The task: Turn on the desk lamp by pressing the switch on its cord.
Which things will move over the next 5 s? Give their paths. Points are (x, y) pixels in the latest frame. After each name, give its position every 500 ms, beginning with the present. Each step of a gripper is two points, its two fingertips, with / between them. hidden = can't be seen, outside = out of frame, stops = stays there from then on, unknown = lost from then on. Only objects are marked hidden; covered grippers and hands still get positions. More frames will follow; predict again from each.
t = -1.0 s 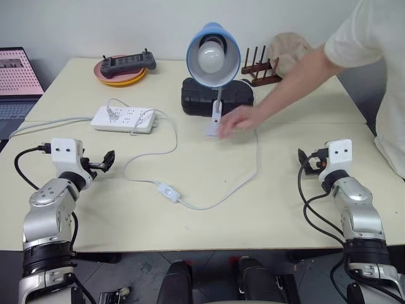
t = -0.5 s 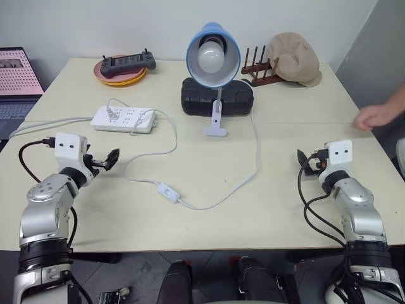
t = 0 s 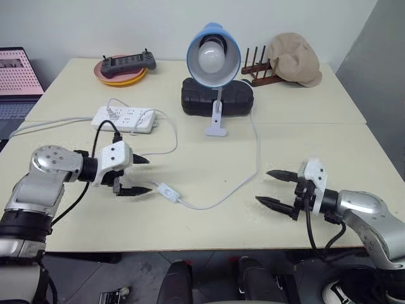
white inline cord switch: (169, 193) (169, 193) (169, 193) (185, 185) (221, 179) (228, 168) (233, 168) (231, 167) (230, 167) (229, 167) (222, 166)
left gripper: (150, 162)/(153, 189) (172, 175)/(159, 201) (175, 180)/(165, 198) (186, 182)/(184, 192) (217, 178)/(223, 189) (225, 168)/(231, 177) (230, 168)/(237, 177) (229, 167)/(235, 176) (228, 168)/(233, 177) (227, 167)/(232, 177) (220, 166)/(226, 176)
right gripper: (255, 197)/(266, 172) (241, 218)/(249, 188) (243, 218)/(252, 190) (244, 206)/(255, 183) (242, 196)/(254, 186) (225, 168)/(230, 174) (221, 163)/(230, 174) (223, 165)/(230, 173) (222, 167)/(228, 172) (224, 168)/(229, 173) (236, 171)/(242, 172)

